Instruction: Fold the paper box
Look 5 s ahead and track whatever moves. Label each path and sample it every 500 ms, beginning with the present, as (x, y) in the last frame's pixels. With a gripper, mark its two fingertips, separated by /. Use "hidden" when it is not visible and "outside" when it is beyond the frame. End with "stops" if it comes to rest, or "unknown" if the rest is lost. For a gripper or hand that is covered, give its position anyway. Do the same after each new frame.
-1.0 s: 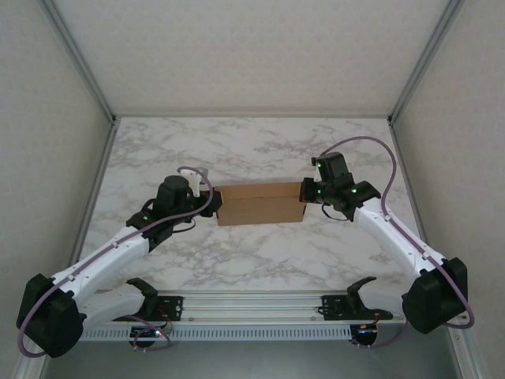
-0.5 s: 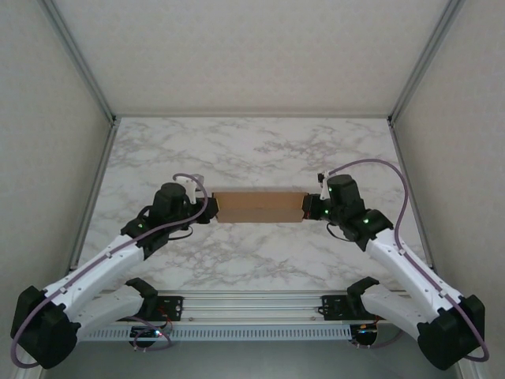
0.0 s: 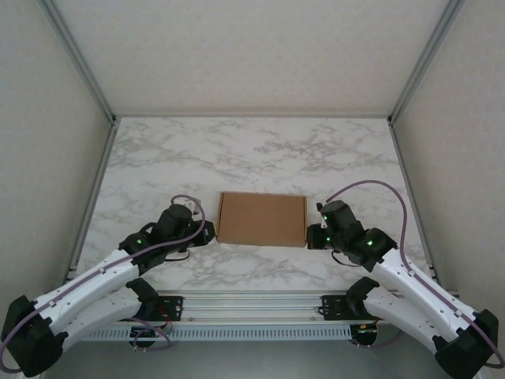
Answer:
brown cardboard box: (262, 219) (261, 219) (259, 217) (255, 203) (253, 196) (252, 191) stops
robot's left gripper: (209, 228)/(213, 227) (193, 216)/(210, 212) (207, 212)/(220, 207) (211, 207)/(221, 201) (210, 192)/(225, 185) (169, 156)/(196, 149) (135, 183)/(163, 176) stops
robot's right gripper: (309, 233)/(309, 233) (308, 226)/(322, 227) (298, 218)/(308, 221) (288, 200)/(295, 202) (289, 188)/(298, 192) (300, 157)/(327, 160) (317, 175)/(346, 174) (334, 188)/(360, 190) (328, 184)/(354, 185) stops

